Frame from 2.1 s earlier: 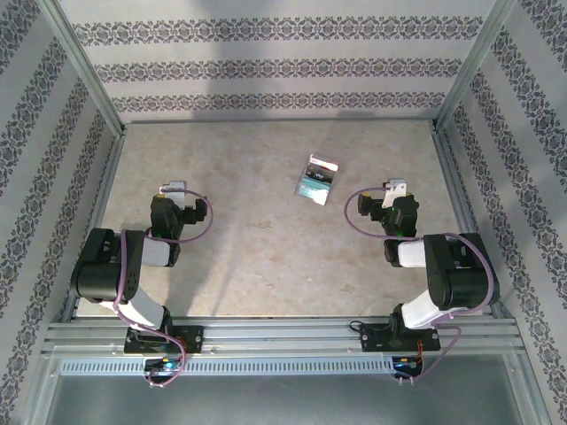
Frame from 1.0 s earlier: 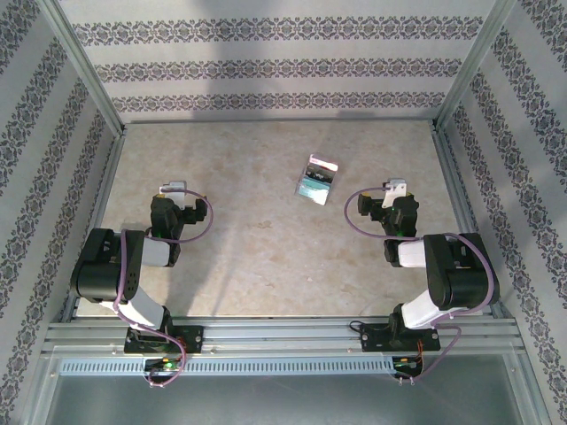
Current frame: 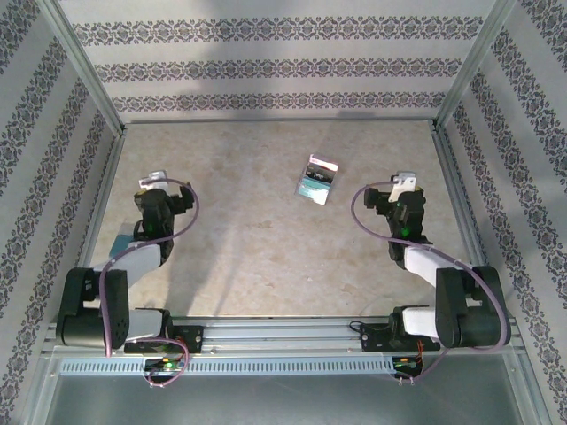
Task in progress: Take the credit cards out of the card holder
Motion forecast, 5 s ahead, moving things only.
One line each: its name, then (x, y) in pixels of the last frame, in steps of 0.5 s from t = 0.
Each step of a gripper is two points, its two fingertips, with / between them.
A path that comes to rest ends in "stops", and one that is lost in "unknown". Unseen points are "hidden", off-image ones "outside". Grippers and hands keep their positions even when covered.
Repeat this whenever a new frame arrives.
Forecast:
blue card holder: (130, 248) (130, 248) (130, 248) (131, 248) (131, 249) (139, 245) (159, 241) (197, 234) (231, 233) (235, 232) (237, 232)
robot's left gripper: (151, 191)/(182, 185) (133, 224)/(157, 201) (113, 246)/(131, 220) (115, 256)/(131, 231) (119, 259)/(130, 232) (122, 259)/(130, 236) (143, 243)/(154, 228) (195, 233)/(212, 223) (222, 228)/(239, 218) (229, 225)/(245, 214) (230, 225)/(248, 213)
robot's right gripper: (374, 185)/(405, 187) (364, 188)/(395, 191) (346, 189)/(377, 190) (336, 196)/(366, 194) (334, 196)/(365, 192) (336, 194)/(367, 191) (336, 192)/(368, 189) (328, 195)/(359, 196) (264, 235)/(285, 235) (240, 230)/(254, 231) (242, 230)/(248, 231)

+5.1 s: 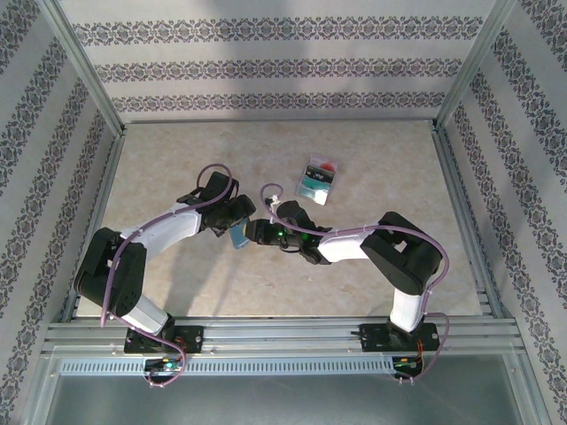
blue card holder: (237, 232) (258, 221) (286, 201) (297, 192) (292, 190) (290, 189) (280, 199) (282, 208) (287, 218) stops
robot's left gripper: (230, 225)/(250, 211) (221, 206)/(246, 191) (245, 205)/(266, 200) (279, 209)/(291, 213) (286, 205)/(292, 208) (288, 204)/(290, 205) (279, 213)/(281, 213) (282, 234)/(284, 235) stops
robot's right gripper: (244, 230)/(248, 230) (264, 227)/(265, 228) (298, 203)/(299, 204) (304, 200)/(305, 200) (300, 197)/(301, 198) (299, 196)/(299, 197) (297, 211)/(303, 213) (294, 221)/(304, 222) (287, 219)/(297, 221) (290, 220)/(297, 221) (294, 220)/(294, 220)

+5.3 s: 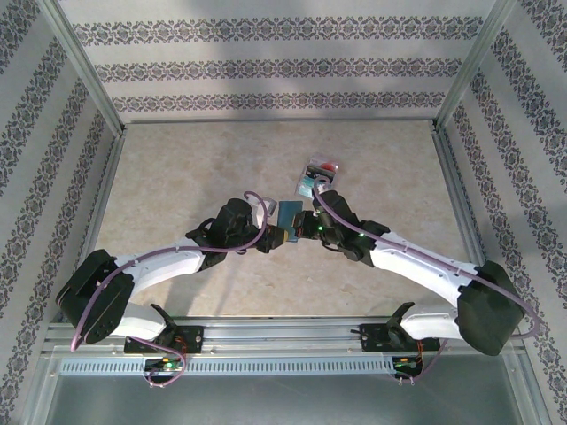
blue card holder: (289, 221) (287, 217) (287, 214) (290, 214) (293, 215) (296, 212) (298, 215) (300, 226) stops
robot's left gripper: (284, 233)/(286, 234) (283, 231)/(285, 231) (282, 227)/(284, 228) (282, 227)/(284, 228) (288, 228)/(290, 230) (292, 227)/(293, 228) (294, 222)/(300, 226) (295, 223)/(305, 225) (301, 223)/(302, 223) (294, 222)/(295, 223) (295, 225)/(295, 227)
robot's right gripper: (296, 220)/(297, 220) (311, 221)/(311, 221) (306, 220)/(318, 221) (304, 217)/(315, 218) (307, 214)/(315, 214) (307, 211)/(311, 211) (309, 212)/(309, 212) (316, 216)/(316, 216) (317, 214)/(319, 215) (311, 222)/(316, 220) (310, 223)/(313, 221)

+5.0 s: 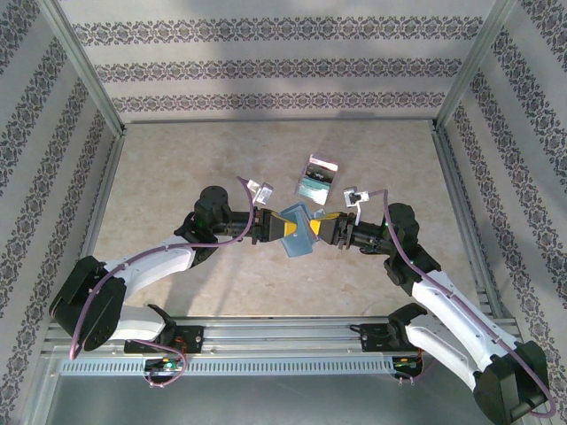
blue card holder: (298, 229) (298, 228) (298, 228) (301, 222) (304, 221) (303, 222) (301, 223) (301, 221) stops
robot's left gripper: (295, 225)/(295, 227) (296, 225)/(296, 227) (296, 224)/(296, 225) (294, 219)/(300, 226) (297, 220)/(304, 221) (295, 222)/(304, 222) (297, 226)/(301, 226) (298, 225)/(301, 225) (298, 224)/(302, 225) (297, 221)/(306, 222) (299, 217)/(307, 218)
robot's right gripper: (310, 223)/(313, 221) (310, 223)/(312, 221) (310, 221)/(310, 220) (315, 218)/(315, 218) (315, 218)/(316, 217) (319, 216)/(319, 216) (313, 215)/(313, 215) (307, 213)/(309, 213) (308, 210)/(308, 210) stops

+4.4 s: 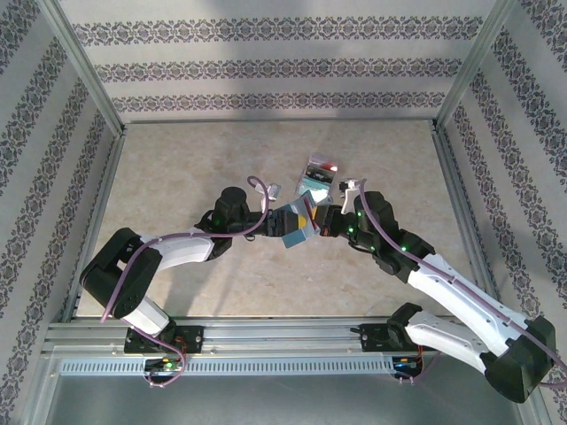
blue card holder: (301, 219) (300, 218) (300, 218) (301, 216) (303, 223) (298, 233) (297, 244) (299, 250) stops
robot's left gripper: (297, 222)/(305, 223) (299, 217)/(308, 218) (299, 217)/(307, 217) (300, 217)/(304, 217) (295, 222)/(298, 222) (288, 231)/(291, 232) (286, 245)/(289, 245) (288, 248)/(293, 248) (280, 247)/(292, 249) (266, 235)/(280, 239) (274, 253)/(284, 255)
robot's right gripper: (314, 210)/(314, 210) (312, 208)/(312, 208) (309, 208)/(309, 208) (311, 207)/(311, 207) (319, 207)/(326, 208) (335, 215)/(352, 218) (342, 216)/(359, 219) (318, 226)/(330, 228) (307, 235)/(315, 236) (304, 238)/(310, 240) (303, 248)/(307, 249)

